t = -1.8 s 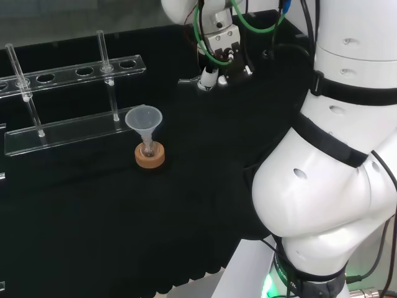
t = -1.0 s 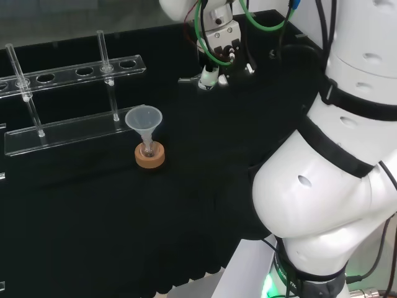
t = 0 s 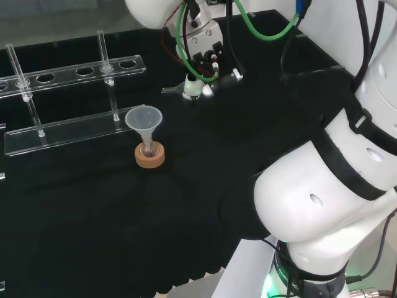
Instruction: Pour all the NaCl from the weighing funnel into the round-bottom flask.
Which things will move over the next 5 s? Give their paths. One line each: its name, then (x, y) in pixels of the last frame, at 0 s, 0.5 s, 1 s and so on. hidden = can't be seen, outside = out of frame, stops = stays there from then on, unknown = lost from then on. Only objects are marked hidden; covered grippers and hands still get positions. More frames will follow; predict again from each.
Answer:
glass weighing funnel: (183, 88) (181, 95) (174, 99) (170, 101) (167, 102) (160, 91) (164, 91) (169, 96) (165, 101) hidden hidden
robot's hand: (194, 90) (192, 96) (186, 100) (184, 102) (179, 101) (173, 90) (175, 79) (187, 95) (178, 96) (171, 98) (170, 97)

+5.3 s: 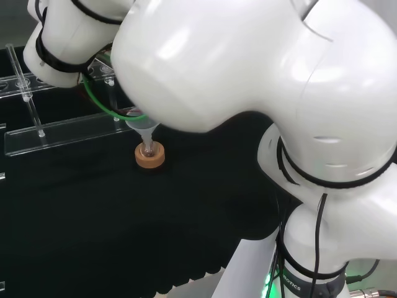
robot's hand: (170, 96) (172, 95) (171, 93) (170, 89) (166, 89) (165, 87) (160, 86) (161, 85) (166, 82) (168, 80) (177, 70)

